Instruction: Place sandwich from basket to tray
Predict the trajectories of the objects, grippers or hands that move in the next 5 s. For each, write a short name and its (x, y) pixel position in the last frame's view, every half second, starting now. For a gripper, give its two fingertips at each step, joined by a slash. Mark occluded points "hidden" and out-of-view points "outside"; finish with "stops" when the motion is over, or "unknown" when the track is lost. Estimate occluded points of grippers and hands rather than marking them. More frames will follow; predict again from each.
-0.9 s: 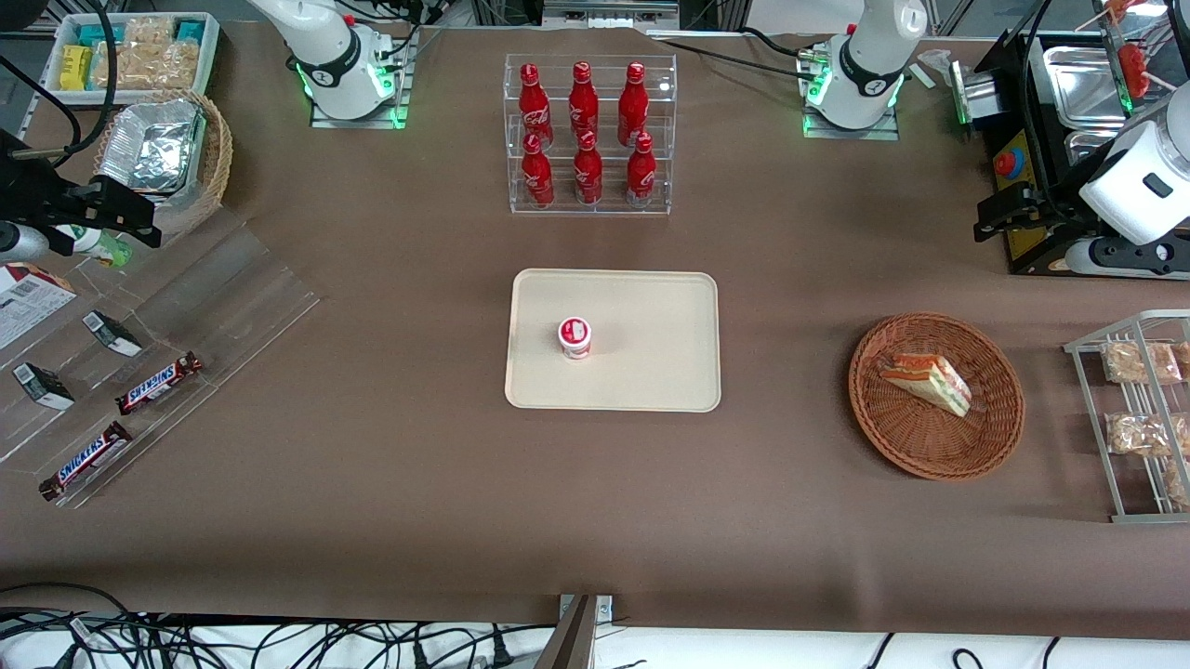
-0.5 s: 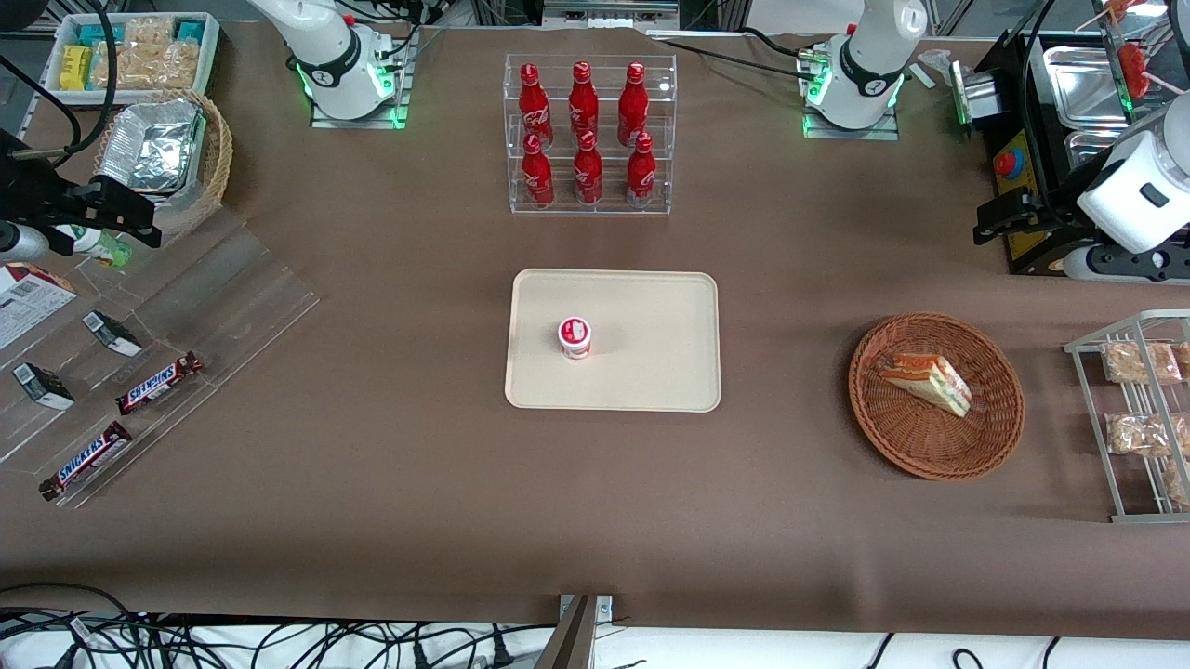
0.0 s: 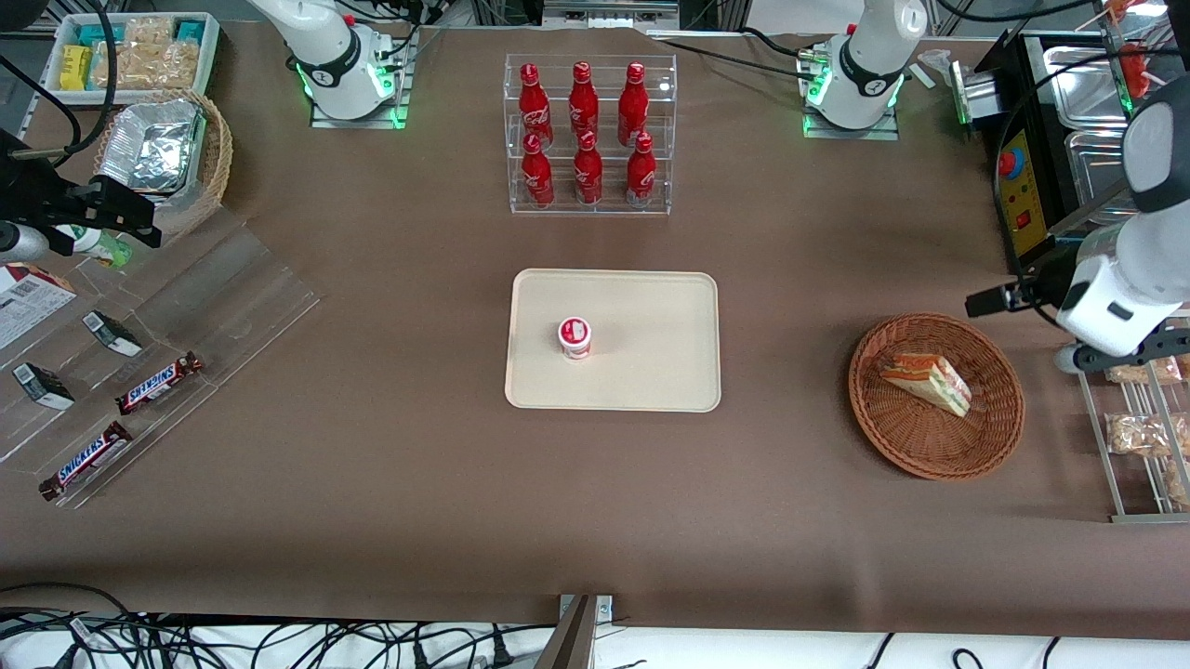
wrapped triangular sandwich: (930, 381) (930, 381) (930, 381) (930, 381) (930, 381) (945, 382) (925, 377) (848, 360) (758, 339) (693, 325) (666, 326)
gripper: (971, 310)/(1036, 296) (960, 363)/(1006, 328) (939, 382)/(968, 342) (921, 394)/(945, 354) (915, 392)/(934, 363) (933, 387)/(942, 374) (934, 372)/(943, 364) (832, 352)/(844, 348) (736, 315)/(749, 315) (679, 306)/(691, 308) (659, 311)/(670, 313)

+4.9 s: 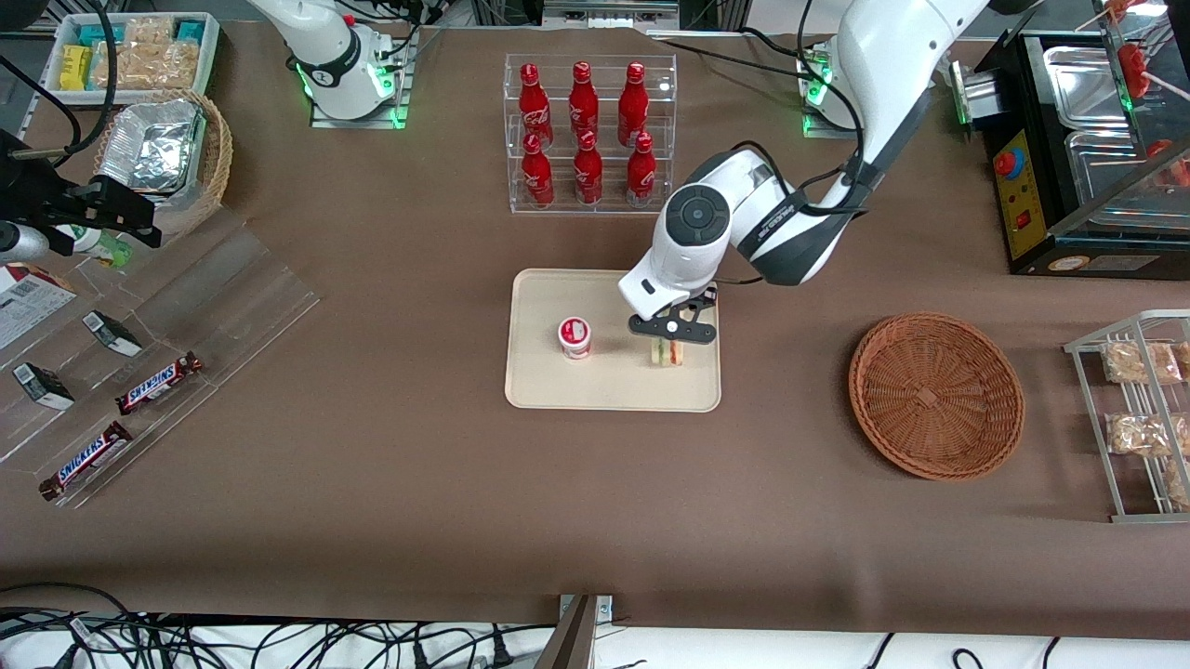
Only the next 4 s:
gripper: (663, 308)/(674, 309) (657, 313)/(667, 315) (658, 315)/(669, 316) (652, 331)/(697, 331) (714, 371)/(772, 359) (801, 383)/(860, 360) (869, 361)/(934, 345) (955, 285)/(1028, 282) (994, 214)/(1072, 219)

